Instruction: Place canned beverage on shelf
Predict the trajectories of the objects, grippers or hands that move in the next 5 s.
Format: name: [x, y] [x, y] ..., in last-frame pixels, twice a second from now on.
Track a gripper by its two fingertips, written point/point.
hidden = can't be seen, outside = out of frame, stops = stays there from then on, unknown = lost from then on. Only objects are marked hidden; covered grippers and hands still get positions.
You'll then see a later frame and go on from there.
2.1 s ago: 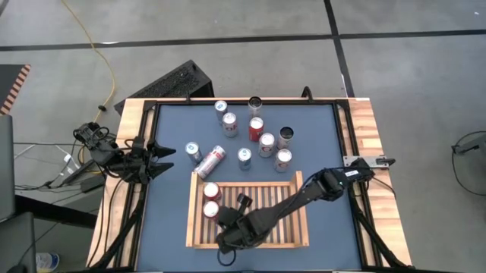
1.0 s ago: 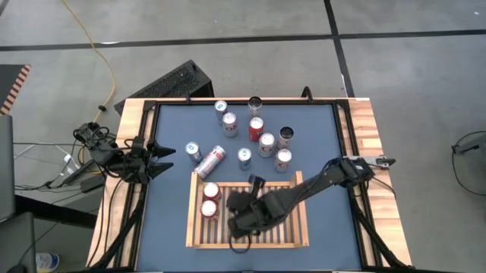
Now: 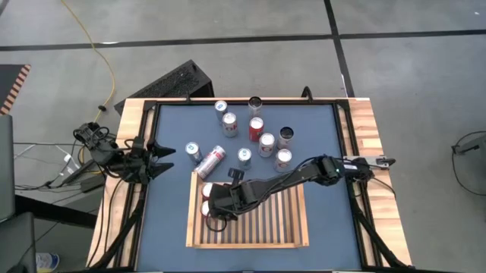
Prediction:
robot's right gripper: [221, 189]/[221, 189] [230, 185]/[230, 185] [250, 141]/[254, 131] [253, 128]/[261, 114] [259, 130]/[255, 114] [261, 133]/[253, 120] [260, 129]/[253, 116] [262, 132]/[254, 119] [260, 132]/[252, 120] [261, 132]/[255, 121] [254, 135]/[254, 125]

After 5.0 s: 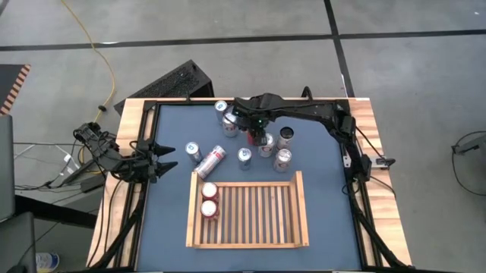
red soda can: [254, 133] [250, 135] [246, 133] [248, 133] [238, 173] [228, 214] [224, 228] [220, 235] [224, 232] [229, 231] [233, 231]
robot's right gripper: [254, 135]/[254, 125] [251, 134]/[256, 126] [247, 128]/[253, 119] [252, 136]/[259, 127] [246, 183]/[253, 172] [233, 221]/[239, 210] [231, 231]/[237, 220] [225, 233]/[230, 221] [229, 229]/[234, 218] [235, 227]/[240, 216] [235, 227]/[239, 214]

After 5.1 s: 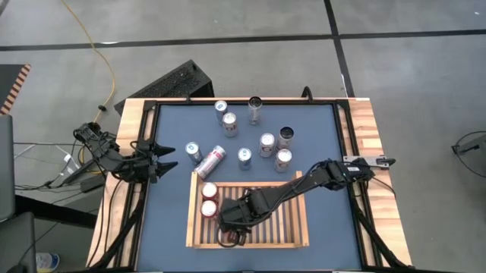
red soda can: [233, 231] [233, 229] [234, 227] [235, 222] [235, 220] hidden hidden hidden hidden hidden hidden
robot's right gripper: [235, 226]/[239, 213] [237, 229]/[241, 215] [236, 228]/[240, 212] [238, 216]/[243, 201] [240, 214]/[244, 199] [241, 223]/[245, 207] [243, 206]/[248, 191] [240, 198]/[244, 183] [238, 203]/[242, 188] [233, 209]/[237, 191] [233, 215]/[238, 197]

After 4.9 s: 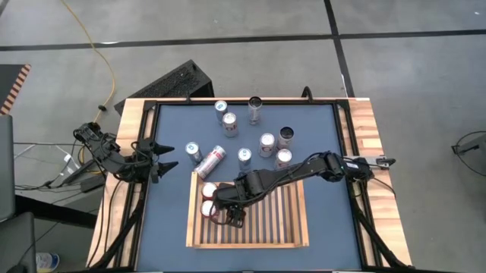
robot's right gripper: [232, 213]/[238, 196] [232, 218]/[238, 201] [252, 205]/[258, 189] [251, 179]/[252, 173] [267, 157]/[267, 157] [257, 168]/[257, 168] [243, 186]/[243, 186] [242, 189]/[242, 189] [239, 194]/[239, 194] [236, 200]/[236, 200] [236, 207]/[236, 207]

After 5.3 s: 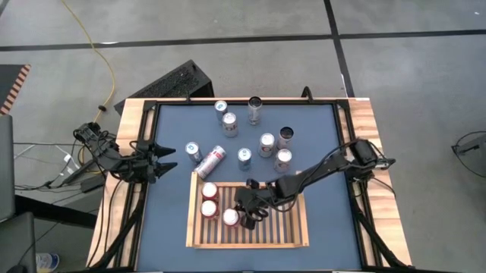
red soda can: [232, 218] [230, 222] [229, 226] stops
robot's right gripper: [236, 210]/[236, 210] [234, 213]/[234, 213] [229, 216]/[229, 216] [233, 211]/[233, 211] [238, 216]/[238, 216] [234, 220]/[234, 220] [241, 224]/[241, 224] [240, 224]/[240, 224] [235, 225]/[235, 225] [238, 221]/[238, 221] [239, 231]/[239, 231]

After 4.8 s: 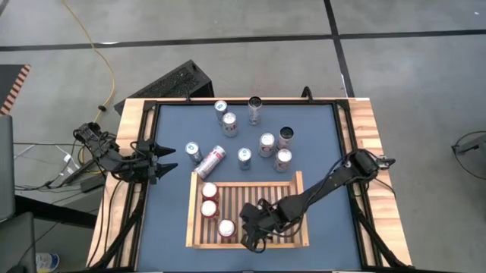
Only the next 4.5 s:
red soda can: [227, 229] [226, 228] [224, 228] [221, 227] [220, 228] [219, 229] [219, 231] [218, 232] [216, 233] [214, 233]
robot's right gripper: [243, 227]/[243, 227] [238, 231]/[238, 231] [232, 230]/[232, 230] [233, 221]/[233, 221] [228, 222]/[228, 222] [226, 223]/[226, 223] [229, 225]/[229, 225] [230, 227]/[230, 227] [226, 225]/[226, 225] [229, 230]/[229, 230]

